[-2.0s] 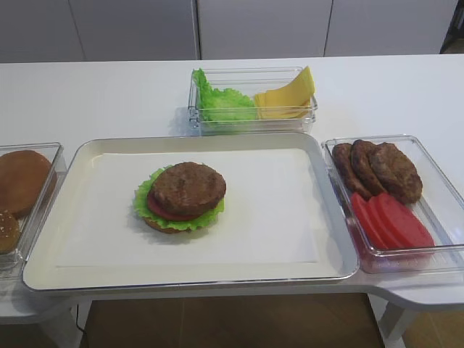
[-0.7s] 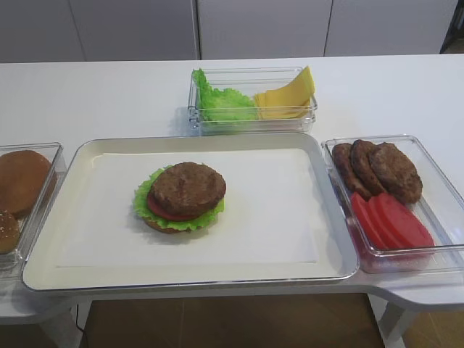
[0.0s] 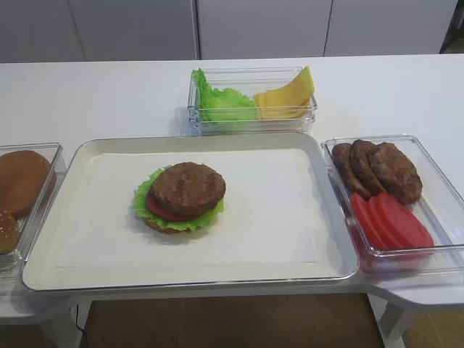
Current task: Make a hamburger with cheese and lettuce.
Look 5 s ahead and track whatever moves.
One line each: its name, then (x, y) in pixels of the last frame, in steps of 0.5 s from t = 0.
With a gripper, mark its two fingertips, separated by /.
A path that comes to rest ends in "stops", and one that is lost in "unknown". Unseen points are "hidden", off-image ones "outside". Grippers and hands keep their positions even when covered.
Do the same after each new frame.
yellow cheese slice: (291, 92) (291, 92) (291, 92) (291, 92) (291, 92) (291, 92) (291, 92) (291, 92) (291, 92) (291, 93) (297, 83)
black robot gripper: outside outside (406, 63)/(442, 75) (363, 47)/(393, 59) (329, 46)/(352, 56) (316, 58)/(333, 66) (307, 68)/(320, 75) (304, 74)/(317, 82) (304, 75)/(312, 80) (304, 75)/(307, 78) (307, 61)/(309, 63)

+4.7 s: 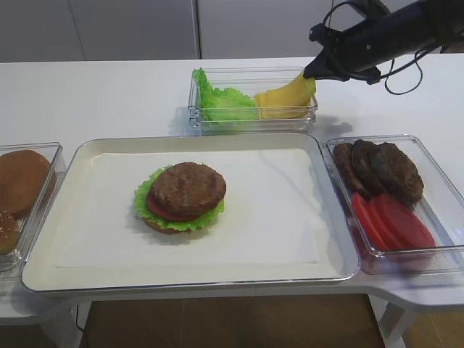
yellow cheese slice: (291, 93) (302, 75) (312, 57) (322, 38) (266, 82) (208, 128) (160, 168) (167, 177) (173, 187) (175, 192) (179, 187)
black robot gripper: (304, 75)/(305, 77) (310, 50)/(312, 53) (316, 26)/(318, 28) (322, 2)/(325, 4) (258, 42)/(261, 45) (191, 85)/(195, 89) (137, 124)/(142, 128) (147, 137)/(152, 141) (158, 148)/(163, 152) (168, 152)/(173, 156) (175, 152)/(180, 155)

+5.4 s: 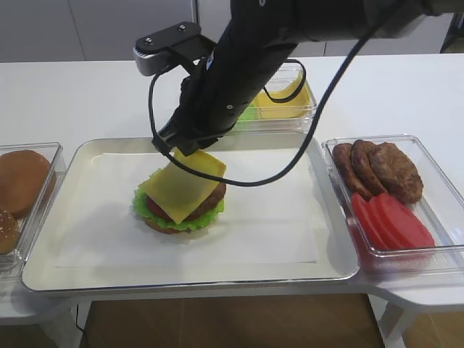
black robot gripper: (181, 152)/(186, 155) (183, 154)/(188, 157) (184, 161)/(198, 156) (181, 165)/(213, 145) (240, 137)/(278, 118) (363, 76)/(407, 74) (395, 60)/(444, 60) outside outside outside outside

